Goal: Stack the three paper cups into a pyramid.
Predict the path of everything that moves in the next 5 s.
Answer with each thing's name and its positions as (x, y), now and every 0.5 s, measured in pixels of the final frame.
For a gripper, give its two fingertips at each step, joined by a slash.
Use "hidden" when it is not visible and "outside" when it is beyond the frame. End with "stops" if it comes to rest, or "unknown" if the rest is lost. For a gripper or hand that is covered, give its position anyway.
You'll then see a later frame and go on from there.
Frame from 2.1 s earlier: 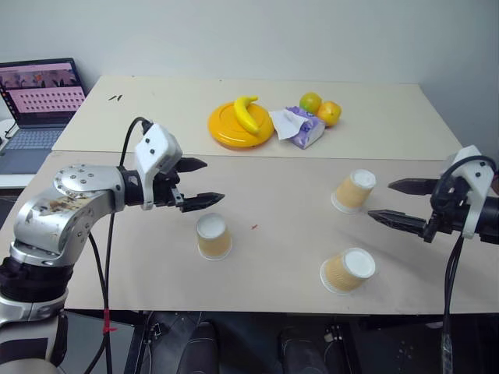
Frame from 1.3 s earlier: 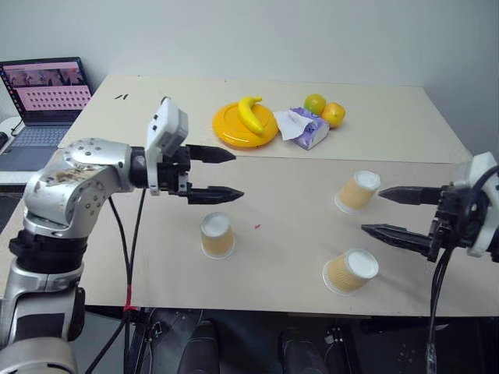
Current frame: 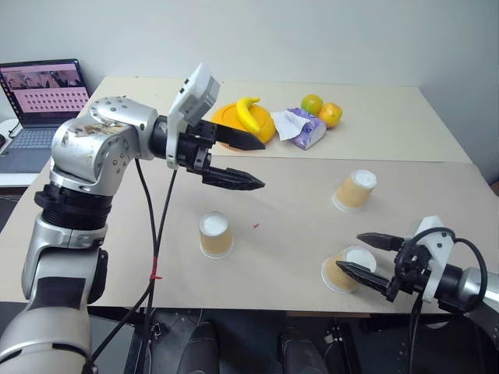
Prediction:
brown paper cup: (349, 270) (349, 269) (321, 245) (284, 219) (267, 214) (267, 215) (268, 216) (262, 214) stops
brown paper cup: (353, 191) (353, 191) (351, 190) (349, 190) (348, 189) (349, 190) (351, 190) (343, 186) (344, 186) (335, 186) (317, 195)
left gripper: (266, 147)/(265, 185) (266, 146)/(265, 185) (251, 149)/(255, 188) (232, 155)/(240, 193) (211, 172)/(226, 210) (219, 170)/(232, 207) (232, 164)/(242, 201) (232, 162)/(241, 200) (224, 162)/(236, 199) (223, 164)/(236, 202) (223, 166)/(236, 204)
right gripper: (356, 236)/(335, 263) (359, 243)/(339, 266) (327, 224)/(313, 245) (287, 197)/(278, 220) (264, 191)/(255, 223) (299, 167)/(287, 194) (399, 168)/(374, 185) (370, 183)/(349, 199) (348, 164)/(329, 181) (341, 164)/(324, 182) (321, 171)/(307, 194)

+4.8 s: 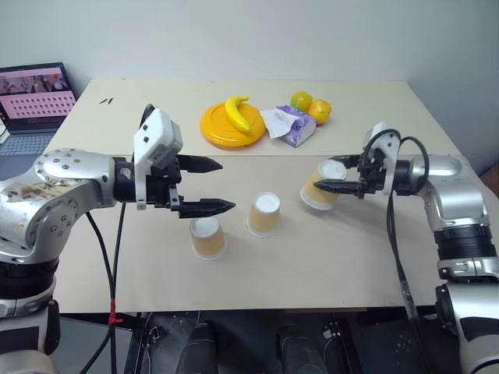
brown paper cup: (323, 185) (310, 211) (300, 216) (299, 219) (299, 220) (301, 221) (302, 221) (302, 221) (304, 221) stops
brown paper cup: (207, 236) (210, 236) (209, 236) (209, 236) (209, 236) (211, 236) (212, 235) (212, 235) (214, 227) (215, 212) (223, 175)
left gripper: (223, 167)/(236, 205) (222, 166)/(235, 203) (223, 165)/(237, 203) (217, 168)/(231, 204) (206, 173)/(221, 207) (184, 202)/(204, 231) (178, 211)/(205, 236) (189, 206)/(217, 229) (200, 198)/(225, 220) (206, 186)/(228, 207) (216, 149)/(237, 171)
right gripper: (327, 161)/(313, 184) (312, 187)/(299, 210) (302, 192)/(290, 215) (308, 184)/(299, 214) (325, 166)/(321, 200) (323, 171)/(326, 204) (317, 178)/(322, 211) (325, 184)/(331, 218) (334, 185)/(339, 220) (339, 185)/(343, 220) (345, 185)/(346, 221)

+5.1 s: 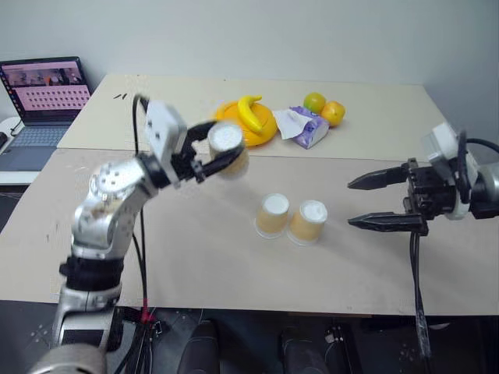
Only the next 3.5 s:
brown paper cup: (228, 150) (292, 146) (300, 170) (296, 186) (299, 194) (297, 198) (297, 198) (292, 197)
left gripper: (221, 122)/(244, 146) (296, 116)/(311, 145) (309, 141)/(320, 169) (306, 159)/(315, 186) (308, 164)/(319, 194) (310, 162)/(320, 198) (330, 116)/(346, 156) (223, 103)/(245, 137)
right gripper: (347, 185)/(347, 221) (345, 216)/(338, 249) (351, 221)/(339, 252) (349, 216)/(337, 247) (349, 218)/(337, 249) (354, 214)/(342, 245) (355, 213)/(342, 243) (383, 196)/(366, 227)

